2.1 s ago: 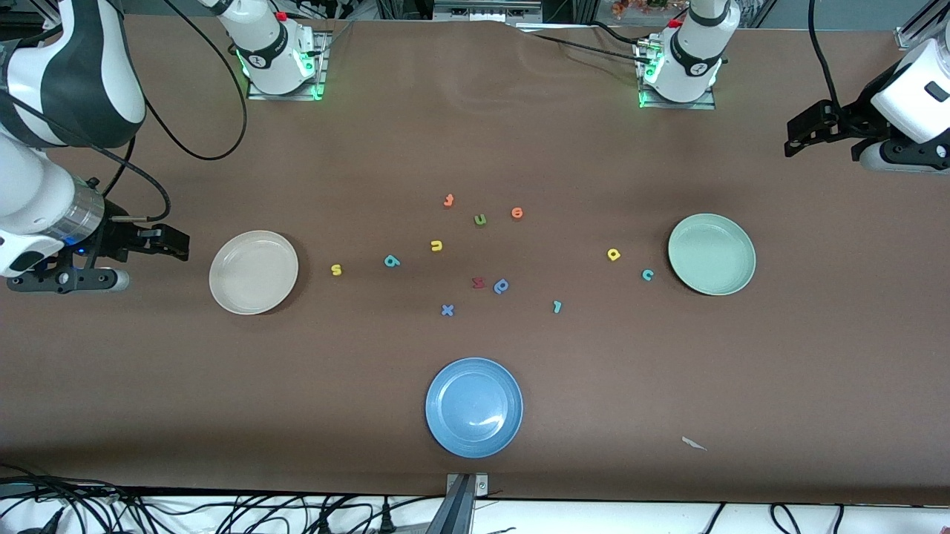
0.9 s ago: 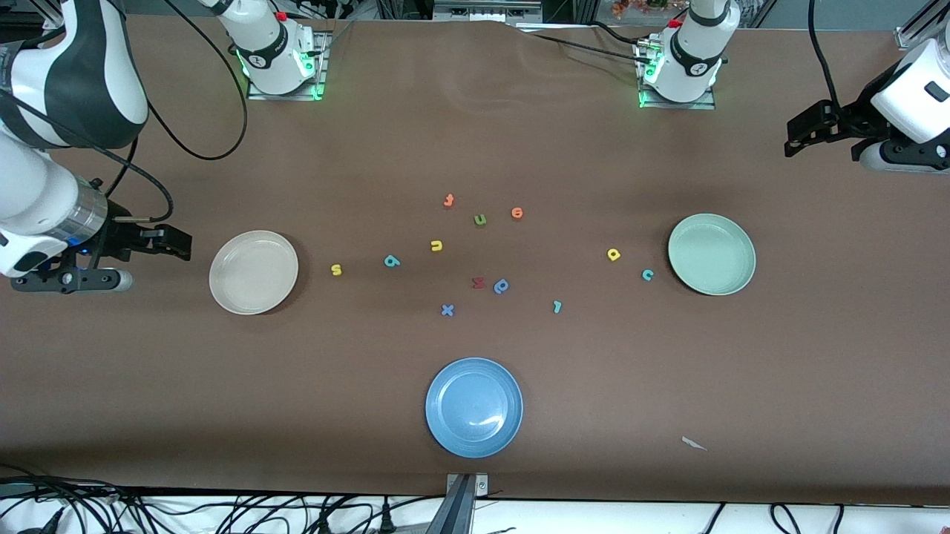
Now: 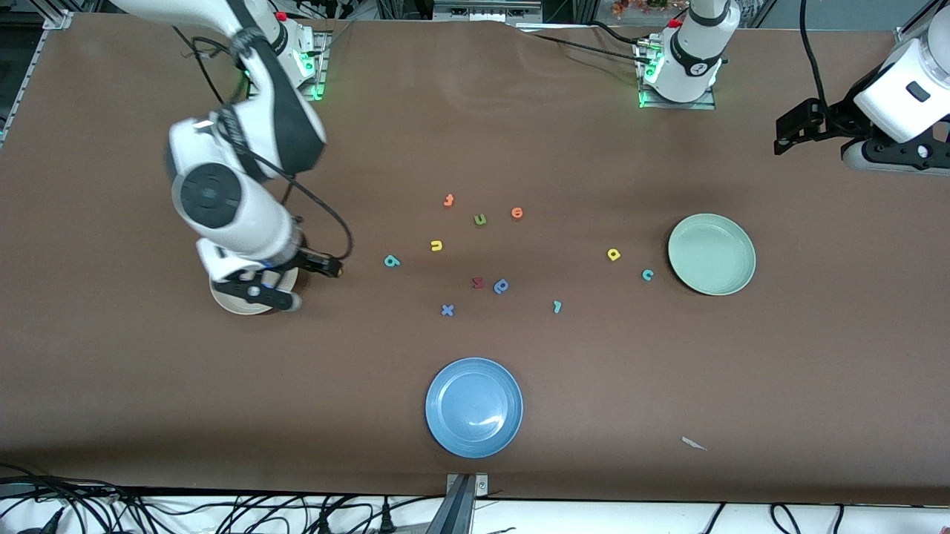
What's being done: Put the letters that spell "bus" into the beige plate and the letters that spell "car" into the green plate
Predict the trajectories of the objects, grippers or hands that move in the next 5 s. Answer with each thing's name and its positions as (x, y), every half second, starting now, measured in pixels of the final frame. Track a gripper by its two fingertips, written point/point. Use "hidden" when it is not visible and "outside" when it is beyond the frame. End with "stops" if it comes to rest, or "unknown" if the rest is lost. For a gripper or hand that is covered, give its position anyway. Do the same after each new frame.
robot's left gripper: (777, 148)/(837, 153) (749, 183)/(803, 188) (708, 229)/(754, 233) (677, 261)/(718, 265) (642, 277)/(680, 283) (633, 270)/(670, 277) (628, 263)/(664, 271) (629, 261)/(664, 271) (632, 264)/(661, 273) stops
robot's right gripper: (285, 259)/(330, 272) (351, 271)/(389, 285) (370, 265)/(404, 278) (377, 262)/(402, 272) (383, 259)/(405, 267) (388, 260)/(402, 265) (370, 264)/(385, 269) (274, 274)/(292, 276) (225, 277)/(241, 276) (221, 280)/(248, 278) (272, 277)/(313, 279)

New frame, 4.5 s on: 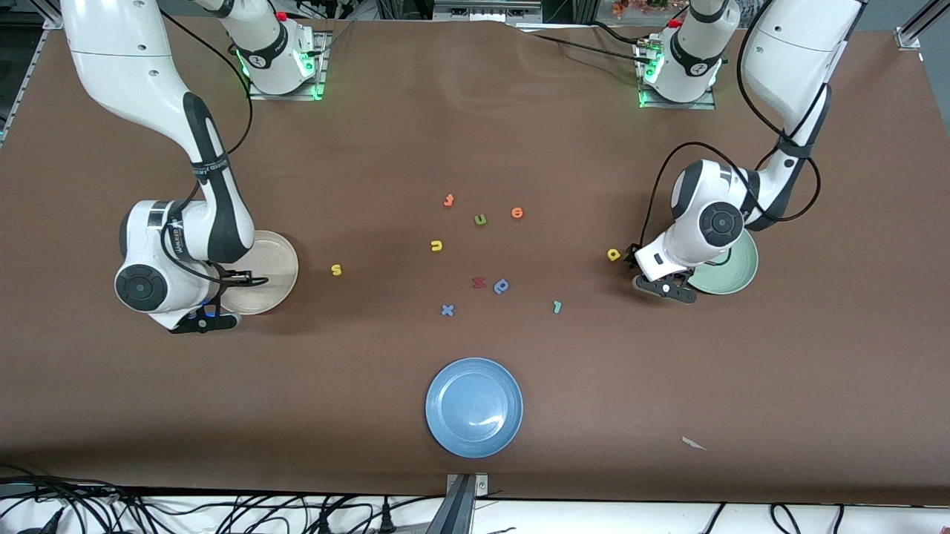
yellow letter s: (335, 270) (335, 270) hidden hidden (335, 270) (335, 270) hidden hidden hidden hidden (266, 274)
robot's left gripper: (632, 264)/(660, 273) (636, 268)/(653, 274) (641, 271)/(650, 274) (644, 275)/(653, 278) (685, 259)/(694, 262) (717, 238)/(726, 241) (708, 235)/(730, 242) (656, 240)/(682, 248) (612, 246)/(648, 259) (597, 241)/(630, 254) (600, 244)/(623, 253)
robot's right gripper: (221, 280)/(246, 277) (263, 279)/(305, 280) (312, 276)/(350, 276) (316, 270)/(351, 269) (324, 268)/(346, 267) (332, 268)/(341, 267) (310, 271)/(319, 271) (254, 266)/(263, 266) (244, 267)/(267, 268) (298, 260)/(341, 265) (391, 245)/(429, 252)

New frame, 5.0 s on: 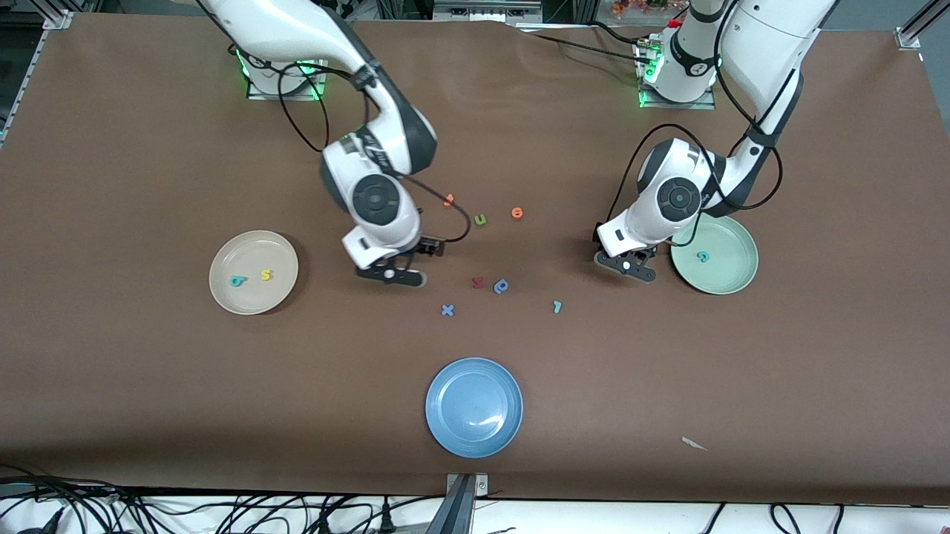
yellow letter u: hidden hidden hidden hidden (436, 248) hidden hidden hidden hidden (251, 260) (251, 260)
robot's left gripper: (601, 245)/(623, 253) (603, 246)/(620, 253) (605, 249)/(617, 253) (627, 250)/(640, 254) (697, 253)/(709, 259) (697, 243)/(719, 253) (672, 241)/(700, 255) (584, 248)/(611, 260) (544, 275)/(570, 286) (551, 294)/(576, 304) (539, 294)/(564, 304)
robot's right gripper: (395, 244)/(433, 251) (416, 244)/(452, 249) (416, 243)/(451, 247) (428, 241)/(449, 243) (435, 243)/(446, 244) (431, 245)/(442, 246) (350, 253)/(363, 255) (247, 255)/(261, 255) (238, 253)/(250, 252) (215, 260)/(253, 257) (154, 267)/(208, 265)

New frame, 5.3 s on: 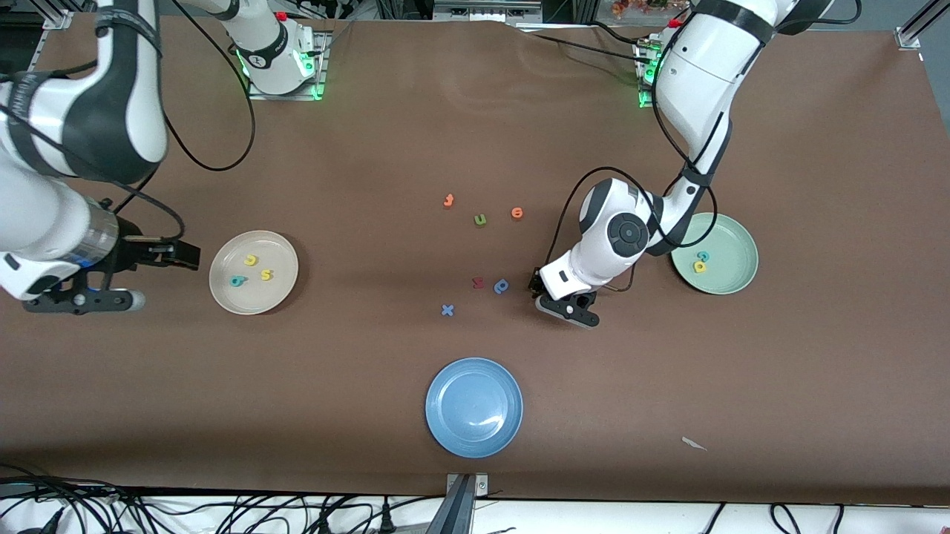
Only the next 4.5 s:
robot's left gripper: (535, 293)/(559, 303) (544, 299)/(561, 305) (550, 302)/(558, 305) (553, 306)/(562, 309) (621, 306)/(630, 310) (709, 264)/(717, 269) (712, 240)/(734, 251) (727, 235)/(766, 253) (773, 180)/(822, 205) (822, 114)/(883, 138)
robot's right gripper: (139, 265)/(194, 265) (144, 267)/(196, 268) (127, 271)/(182, 269) (116, 265)/(173, 263) (123, 264)/(179, 262) stops

